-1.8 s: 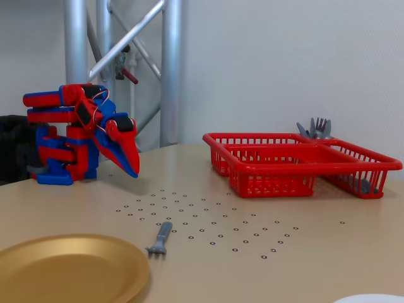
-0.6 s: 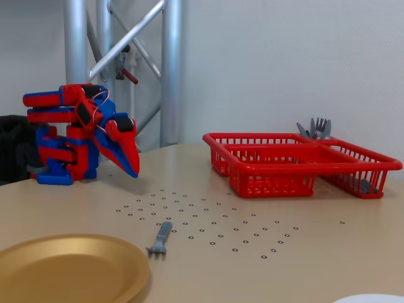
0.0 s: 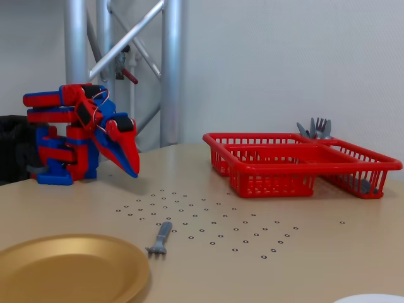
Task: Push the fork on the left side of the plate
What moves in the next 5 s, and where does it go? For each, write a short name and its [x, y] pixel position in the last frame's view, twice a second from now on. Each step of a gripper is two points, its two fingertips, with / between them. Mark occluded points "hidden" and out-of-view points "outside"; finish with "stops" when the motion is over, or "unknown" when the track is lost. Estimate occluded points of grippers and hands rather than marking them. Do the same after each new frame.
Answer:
grey plastic fork: [160, 239] [160, 239] [160, 239] [160, 239] [160, 239] [160, 239] [160, 239] [160, 239] [159, 240] [150, 242] [141, 245]
gripper: [139, 182]/[139, 182] [146, 181]/[146, 181] [150, 173]/[150, 173] [180, 162]/[180, 162] [193, 191]/[193, 191] [187, 214]/[187, 214] [188, 222]/[188, 222] [181, 228]/[181, 228] [173, 232]/[173, 232] [155, 236]/[155, 236] [141, 240]/[141, 240]

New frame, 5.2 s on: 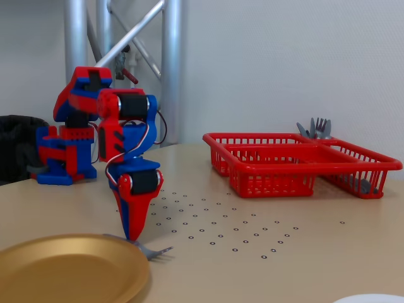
gripper: [134, 242]/[134, 242] [133, 242]/[133, 242] [180, 179]/[180, 179] [210, 108]/[210, 108] [194, 90]/[194, 90] [177, 112]/[177, 112] [165, 137]/[165, 137] [155, 166]/[155, 166] [146, 180]/[146, 180] stops

